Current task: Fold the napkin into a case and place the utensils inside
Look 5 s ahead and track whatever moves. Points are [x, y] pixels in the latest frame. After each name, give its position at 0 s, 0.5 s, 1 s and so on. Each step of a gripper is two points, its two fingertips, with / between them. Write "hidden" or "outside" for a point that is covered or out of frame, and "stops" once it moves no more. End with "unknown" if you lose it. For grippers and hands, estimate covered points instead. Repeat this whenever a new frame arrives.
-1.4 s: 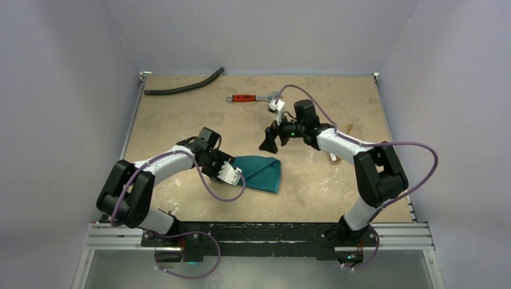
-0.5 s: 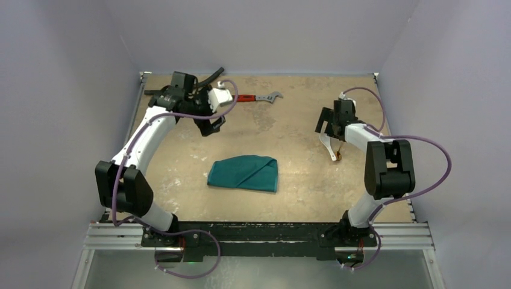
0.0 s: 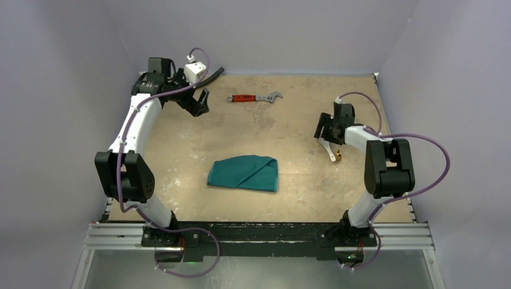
white soup spoon: [327, 145] [305, 133] [283, 121] [263, 113] [263, 110] [258, 107] [252, 104] [250, 111] [248, 128] [245, 144] [250, 157]
robot's left gripper: [193, 96]/[209, 110] [184, 94]/[202, 103] [223, 114]/[237, 125] [249, 120]/[258, 125] [240, 117]/[250, 123] [243, 121]/[251, 125] [254, 122]/[257, 124] [251, 130]/[252, 131] [243, 151]/[244, 152] [239, 161]/[239, 162] [236, 162]/[237, 164]
robot's right gripper: [316, 135]/[329, 139] [309, 141]/[310, 141] [295, 119]/[295, 119] [267, 108]/[267, 108] [265, 107]/[265, 107] [267, 101]/[267, 101] [257, 103]/[257, 103] [259, 98]/[265, 102] [257, 110]/[266, 100] [248, 138]/[252, 129] [252, 140]/[252, 140]

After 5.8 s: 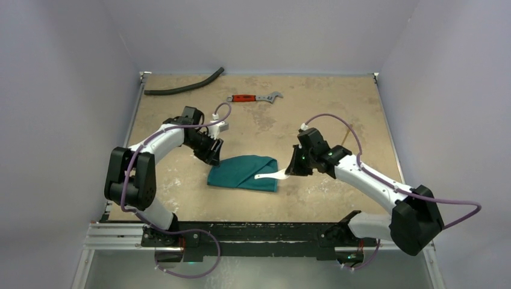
white soup spoon: [275, 175] [273, 178] [267, 179] [262, 175] [259, 175] [256, 176] stops
long gold spoon: [342, 144] [342, 144] [342, 144] [342, 144] [342, 144] [342, 144] [342, 144] [342, 144] [320, 137] [283, 126] [259, 130]
robot's left gripper: [214, 161]/[220, 165] [216, 164]/[220, 166] [216, 166]/[219, 168] [217, 166]/[219, 167] [217, 167]/[218, 168] [214, 163]/[219, 166] [203, 148]/[217, 156] [196, 133]/[211, 140] [195, 127]/[210, 134] [202, 123]/[214, 132] [208, 105]/[207, 131]
robot's right gripper: [287, 172]/[287, 172] [286, 177]/[286, 177] [281, 178]/[281, 178] [274, 175]/[274, 175] [263, 174]/[263, 174] [264, 163]/[282, 170] [330, 132]/[345, 146] [337, 138]/[346, 145] [322, 135]/[322, 135] [283, 124]/[283, 124] [250, 128]/[250, 128]

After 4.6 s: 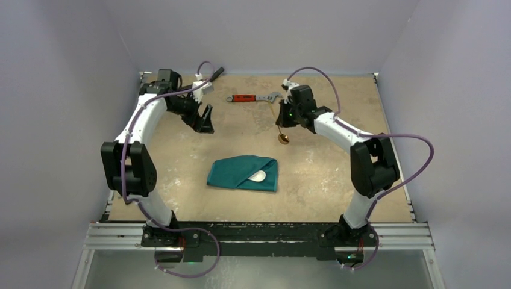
long gold spoon: [278, 125] [257, 131] [236, 137] [227, 124] [221, 107] [220, 100] [222, 101] [241, 111] [266, 138] [279, 175] [278, 179]
robot's left gripper: [202, 120]/[214, 131] [209, 106]/[207, 132] [219, 119]/[214, 132] [216, 120]/[216, 121] [210, 95]/[210, 96] [209, 90]/[209, 91] [208, 90]/[208, 91] [213, 98]/[213, 116] [210, 140]/[214, 152] [210, 161]/[214, 167] [211, 167]/[214, 171]
robot's right gripper: [278, 123]/[278, 123] [247, 129]/[247, 129] [228, 135]/[228, 135] [224, 133]/[224, 133] [241, 118]/[251, 122] [239, 111]/[245, 116] [246, 106]/[246, 106] [257, 113]/[257, 113] [290, 140]/[290, 140] [302, 176]/[302, 176] [300, 177]/[300, 177]

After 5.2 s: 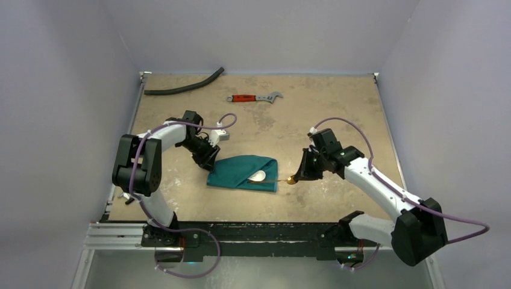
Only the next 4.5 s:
long gold spoon: [272, 181] [260, 180] [246, 179] [243, 179] [243, 178] stops
robot's left gripper: [212, 167]/[214, 171] [212, 168]/[214, 171] [213, 169]/[214, 171] [210, 172]/[211, 173] [210, 172]/[211, 173] [204, 166]/[212, 174] [187, 139]/[202, 148] [182, 137]/[201, 143] [182, 141]/[203, 146] [180, 133]/[201, 137]
robot's right gripper: [295, 178]/[295, 178] [283, 177]/[283, 177] [269, 178]/[269, 178] [269, 181]/[269, 181] [262, 177]/[262, 177] [258, 159]/[275, 164] [304, 127]/[325, 132] [339, 123]/[360, 131] [329, 131]/[351, 134] [331, 123]/[353, 126]

